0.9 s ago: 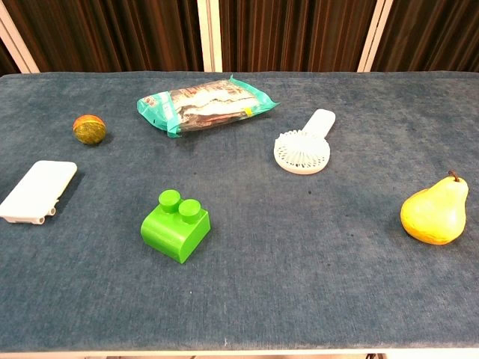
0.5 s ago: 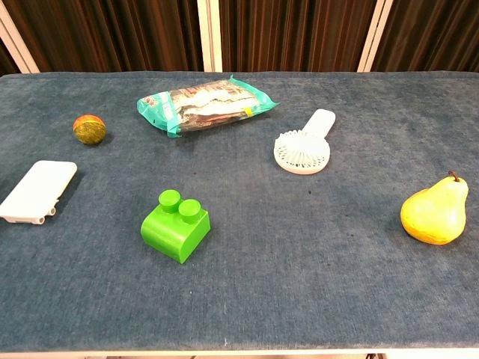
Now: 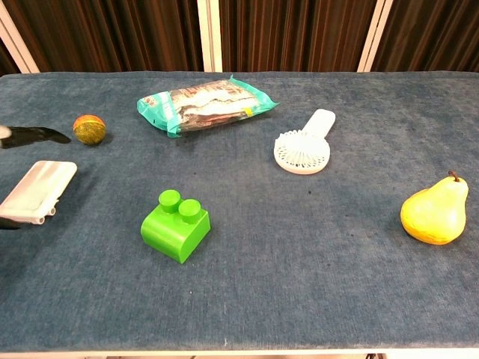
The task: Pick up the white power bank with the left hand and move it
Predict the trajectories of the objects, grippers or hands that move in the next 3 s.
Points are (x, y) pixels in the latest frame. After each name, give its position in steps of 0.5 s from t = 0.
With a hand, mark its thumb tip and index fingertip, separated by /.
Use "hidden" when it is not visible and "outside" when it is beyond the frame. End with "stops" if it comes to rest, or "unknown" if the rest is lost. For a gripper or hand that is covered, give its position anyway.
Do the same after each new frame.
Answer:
white power bank: (39, 191) (39, 191) (50, 180) (144, 152) (182, 151) (188, 160) (192, 167)
left robot hand: (19, 227)/(70, 141) (36, 229)/(80, 154) (52, 216)/(88, 149) (137, 190)/(181, 126) (170, 187)/(222, 133) (165, 192)/(228, 150) (169, 169)/(235, 108)

